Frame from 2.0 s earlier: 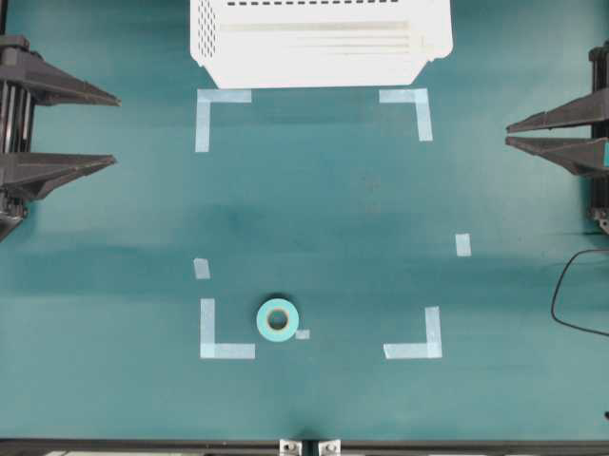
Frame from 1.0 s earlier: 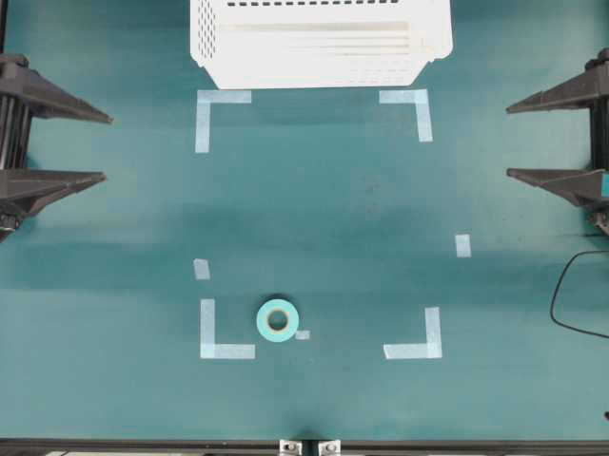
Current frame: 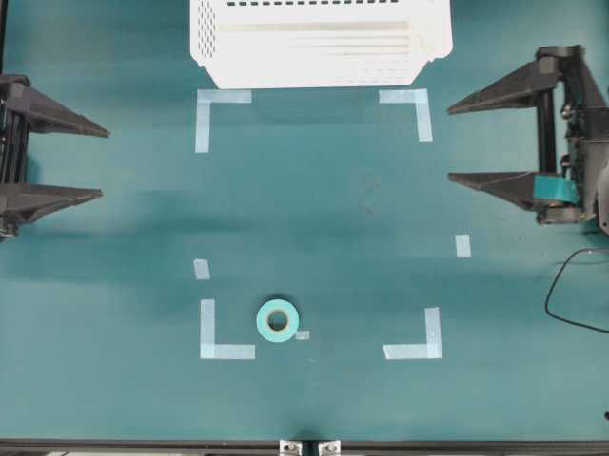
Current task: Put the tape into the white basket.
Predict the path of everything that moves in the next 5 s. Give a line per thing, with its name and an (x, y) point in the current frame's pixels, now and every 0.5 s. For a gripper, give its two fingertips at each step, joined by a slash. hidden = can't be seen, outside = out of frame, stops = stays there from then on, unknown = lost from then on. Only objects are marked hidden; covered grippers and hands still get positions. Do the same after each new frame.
robot's left gripper: (99, 144)/(94, 182) (100, 153)/(96, 189) (88, 160)/(84, 195) (81, 159)/(77, 194) stops
robot's right gripper: (457, 185)/(452, 106) (413, 191)/(411, 115) (383, 201)/(381, 127) (350, 216)/(348, 143) (332, 245)/(327, 173) (317, 261)/(312, 190) (306, 296)/(297, 226) (302, 311)/(291, 243) (296, 322)/(284, 257) (295, 341)/(281, 278) (288, 350)/(274, 289)

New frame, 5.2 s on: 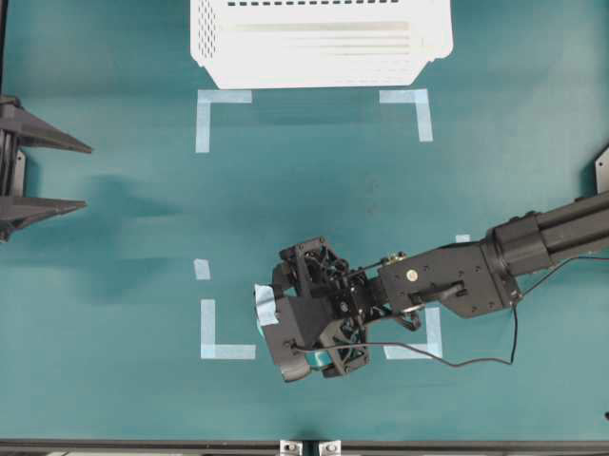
teal tape roll: (278, 320) (278, 320) (278, 320) (278, 316) (282, 306) (284, 249) (287, 182) (310, 121) (332, 60) (353, 5) (352, 38)
robot's right gripper: (287, 352)/(273, 291) (283, 351)/(268, 292) (282, 349)/(267, 291) (279, 340)/(268, 298) (283, 335)/(271, 288) (294, 326)/(281, 275) (283, 201)/(282, 149) (311, 60)/(323, 11) (329, 1)/outside (335, 11)/outside (335, 20)/outside

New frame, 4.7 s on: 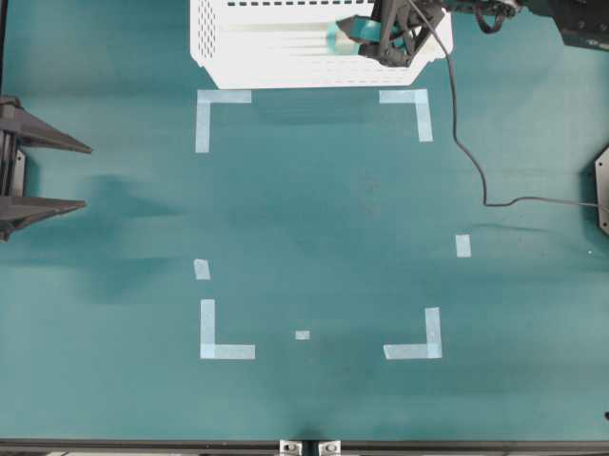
robot's right gripper: (332, 24)/outside (335, 27)/outside (337, 120)/(349, 53) (343, 188)/(345, 120) (360, 213)/(358, 144) (419, 210)/(415, 139) (516, 203)/(507, 131) (539, 201)/(533, 132) (535, 207)/(530, 142) (534, 212)/(528, 149) (537, 222)/(528, 161)

